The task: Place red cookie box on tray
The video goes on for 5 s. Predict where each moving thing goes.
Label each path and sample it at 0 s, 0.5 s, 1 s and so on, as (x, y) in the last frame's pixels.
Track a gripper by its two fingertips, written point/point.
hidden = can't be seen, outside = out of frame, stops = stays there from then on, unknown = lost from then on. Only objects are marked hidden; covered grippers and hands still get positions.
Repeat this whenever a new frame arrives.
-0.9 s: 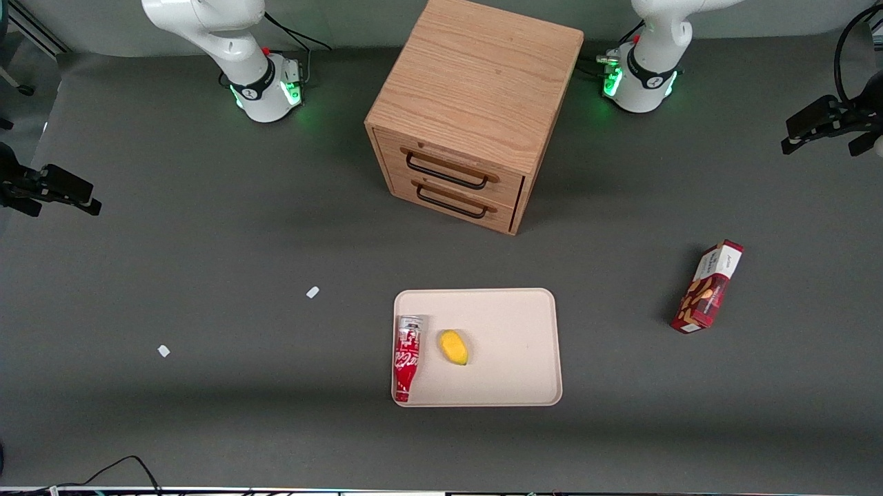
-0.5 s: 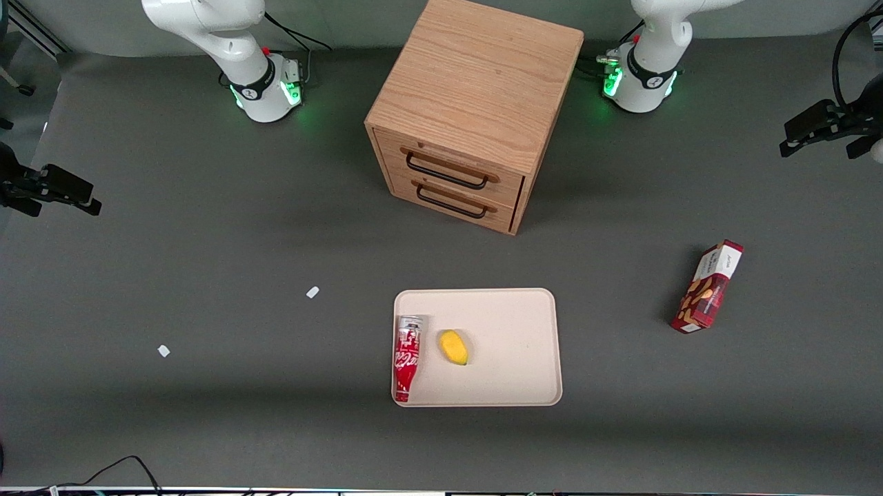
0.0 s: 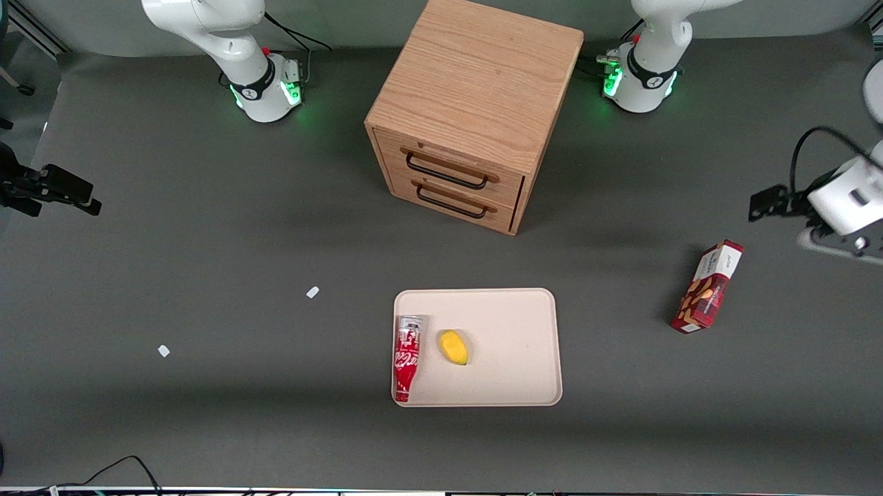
red cookie box: (708, 287) (708, 287) (709, 287) (710, 288) (711, 288) (753, 268) (704, 268) (599, 319) (549, 340) stops
gripper: (753, 216)/(807, 226) (713, 269)/(758, 282) (694, 284)/(734, 299) (700, 286)/(721, 294) (708, 288)/(715, 290) (749, 269)/(756, 271) (705, 265)/(713, 266) (588, 324)/(594, 324) (546, 342)/(552, 341) (540, 339)/(546, 339) (531, 346)/(566, 343)

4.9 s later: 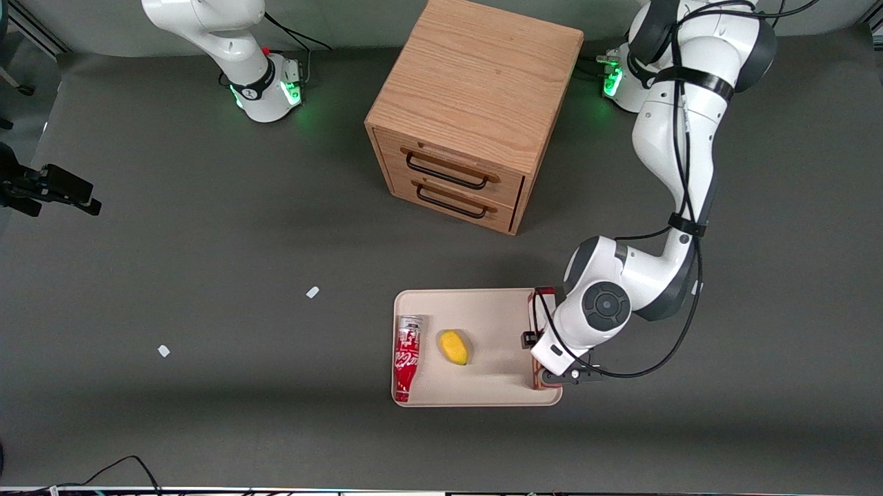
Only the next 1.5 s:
gripper: (532, 346)/(563, 344) (562, 350)/(603, 341) (683, 288)/(731, 277) (761, 202)/(814, 194)

